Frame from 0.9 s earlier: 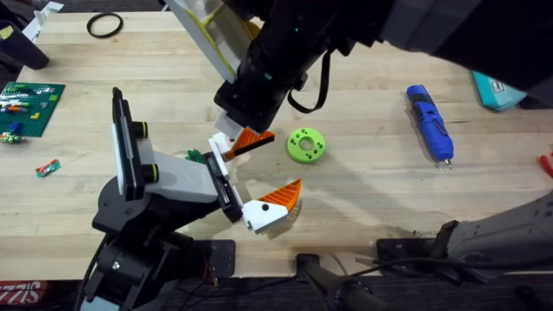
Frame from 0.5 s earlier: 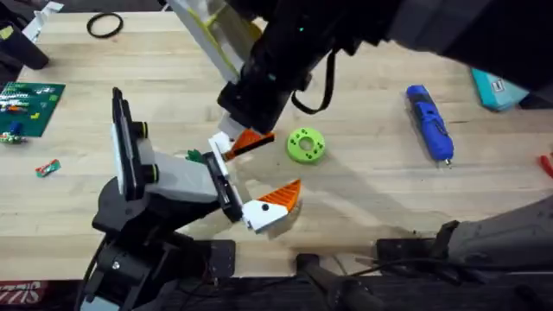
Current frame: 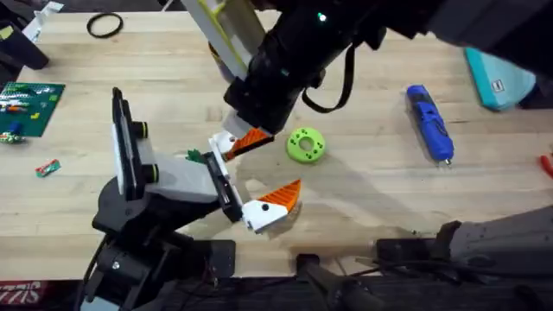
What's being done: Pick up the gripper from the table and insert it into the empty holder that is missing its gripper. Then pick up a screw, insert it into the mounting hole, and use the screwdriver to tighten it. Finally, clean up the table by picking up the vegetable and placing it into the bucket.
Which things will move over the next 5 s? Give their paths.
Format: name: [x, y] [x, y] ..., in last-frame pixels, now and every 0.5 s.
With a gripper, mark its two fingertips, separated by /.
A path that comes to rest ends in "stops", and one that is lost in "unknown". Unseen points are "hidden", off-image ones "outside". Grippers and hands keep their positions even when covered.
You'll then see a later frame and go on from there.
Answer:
right gripper: [239, 136]/[259, 129] [239, 143]/[258, 135] [236, 146]/[257, 138] [232, 147]/[253, 138] [229, 145]/[250, 136] [227, 147]/[248, 138] [227, 149]/[248, 140] [228, 150]/[249, 142] [229, 153]/[250, 144] [230, 155]/[251, 146] [230, 158]/[251, 149]

